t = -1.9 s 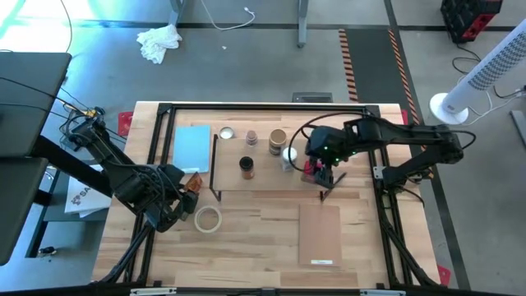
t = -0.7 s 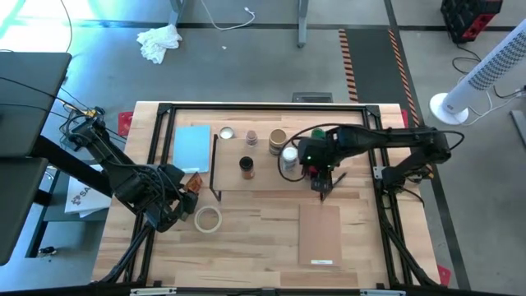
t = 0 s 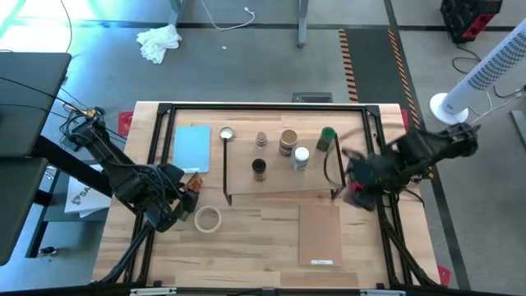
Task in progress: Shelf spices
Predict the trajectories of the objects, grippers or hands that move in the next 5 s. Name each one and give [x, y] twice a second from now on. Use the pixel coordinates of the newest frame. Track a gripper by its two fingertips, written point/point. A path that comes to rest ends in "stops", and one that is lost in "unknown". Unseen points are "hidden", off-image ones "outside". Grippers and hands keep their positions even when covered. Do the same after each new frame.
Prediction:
pink-capped spice jar: [354, 192] hidden hidden hidden [359, 211] stops
green-capped spice jar: [325, 139] [325, 139] [325, 139] [325, 139] [325, 139] [325, 139] [325, 139] [326, 138] [326, 138] [333, 131] [346, 121]
robot's right gripper: [355, 200]/[358, 190] [357, 213]/[363, 205] [350, 206]/[359, 201] [351, 215]/[366, 203] [347, 170]/[364, 161] [327, 143]/[341, 127] [322, 138]/[332, 121] [324, 146]/[331, 128] [324, 144]/[330, 130] [330, 135]/[334, 126] [347, 116]/[355, 110]

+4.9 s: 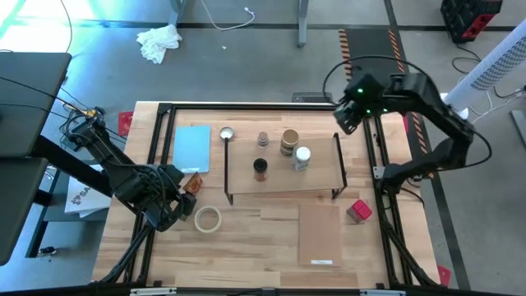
green-capped spice jar: [345, 119] [348, 129] [352, 138] [354, 146] stops
robot's left gripper: [181, 186]/[195, 195] [181, 186]/[194, 195] [179, 189]/[193, 198] [179, 189]/[193, 198] [179, 189]/[193, 198] [181, 188]/[194, 198] [200, 180]/[210, 190] [221, 159]/[228, 177] [249, 152]/[253, 171] [262, 156]/[264, 174] [266, 161]/[269, 178]
robot's right gripper: [343, 116]/[351, 109] [355, 127]/[364, 122] [352, 140]/[361, 138] [350, 146]/[359, 145] [349, 147]/[361, 145] [350, 115]/[364, 112] [329, 124]/[338, 118] [321, 142]/[329, 131] [321, 150]/[329, 138] stops

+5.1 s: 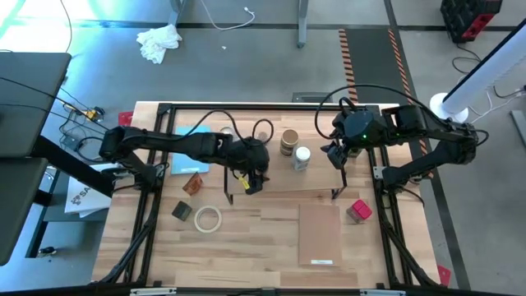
black-capped spice jar: [261, 169] [256, 175] [210, 220] [198, 254] [199, 251] stops
white-capped spice jar: [302, 159] [302, 159] [302, 159] [302, 159] [302, 159] [302, 159] [302, 159] hidden hidden hidden [323, 183]
robot's left gripper: [265, 162]/[268, 179] [263, 171]/[265, 181] [217, 209]/[219, 220] [204, 246]/[206, 255] [203, 242]/[209, 253] [201, 240]/[209, 255] [195, 209]/[204, 223] [200, 194]/[209, 206] stops
robot's right gripper: [321, 149]/[329, 137] [321, 149]/[329, 137] [320, 147]/[328, 136] [317, 144]/[326, 133] [316, 143]/[325, 133] [316, 144]/[325, 132] [307, 158]/[314, 145] [297, 160]/[306, 149] [292, 162]/[302, 151] [300, 159]/[308, 151] [320, 168]/[327, 160]

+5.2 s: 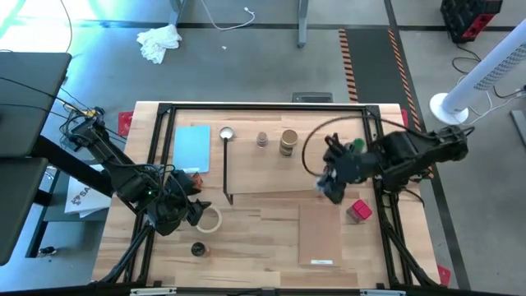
white-capped spice jar: [323, 183] hidden hidden hidden hidden [353, 229] stops
robot's right gripper: [318, 183]/[323, 174] [333, 231]/[336, 220] [348, 230]/[355, 224] [344, 221]/[351, 216] [343, 231]/[353, 219] [343, 222]/[353, 212] [327, 172]/[335, 162] [284, 133]/[295, 119] [280, 133]/[291, 119] [283, 144]/[293, 131] [283, 145]/[294, 132]

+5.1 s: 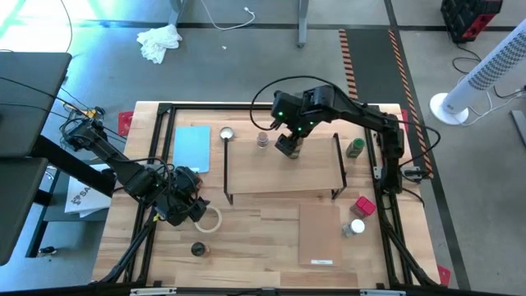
gold-lidded spice jar: [293, 146] [293, 146] [293, 146] [293, 146] [294, 145] [302, 146] [320, 150] [339, 154] [345, 140] [347, 122] [346, 116]
robot's left gripper: [199, 189]/[209, 201] [197, 193]/[208, 205] [198, 190]/[209, 203] [197, 193]/[208, 205] [197, 193]/[208, 205] [199, 190]/[209, 203] [199, 188]/[210, 200] [201, 184]/[211, 197] [201, 183]/[212, 196] [202, 183]/[210, 198] [203, 176]/[214, 188]
robot's right gripper: [284, 144]/[294, 131] [311, 140]/[321, 126] [294, 142]/[304, 130] [288, 145]/[297, 132] [293, 149]/[302, 135] [290, 147]/[300, 135] [309, 146]/[317, 135] [340, 145]/[351, 138] [349, 126]/[362, 120] [338, 105]/[352, 101] [334, 119]/[346, 116]

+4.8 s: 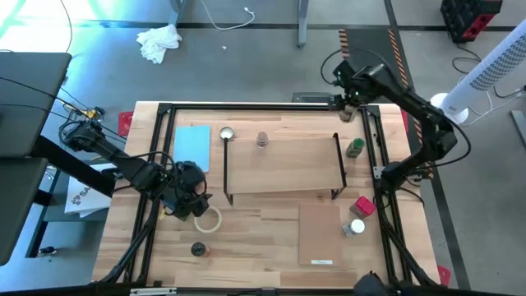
gold-lidded spice jar: [348, 111] [343, 123] [340, 129] [340, 129] [339, 130] hidden hidden hidden hidden hidden hidden
small clear spice shaker: [262, 141] [262, 141] [262, 141] [262, 141] [262, 141] [262, 141] [262, 141] [261, 141] [240, 139] [218, 193] [236, 230]
robot's left gripper: [202, 180]/[212, 194] [203, 176]/[216, 184] [203, 173]/[217, 180] [204, 165]/[217, 174] [237, 133]/[246, 148] [254, 126]/[260, 139] [263, 132]/[267, 146] [264, 136]/[268, 144] [244, 127]/[247, 135] [218, 196]/[214, 206] [245, 229]/[243, 239]
robot's right gripper: [340, 108]/[353, 105] [333, 128]/[344, 125] [330, 123]/[345, 119] [338, 112]/[356, 109] [325, 107]/[340, 101] [313, 128]/[326, 120] [312, 133]/[325, 125] [312, 131]/[326, 123] [312, 130]/[326, 122] [309, 128]/[323, 124] [303, 139]/[316, 133]

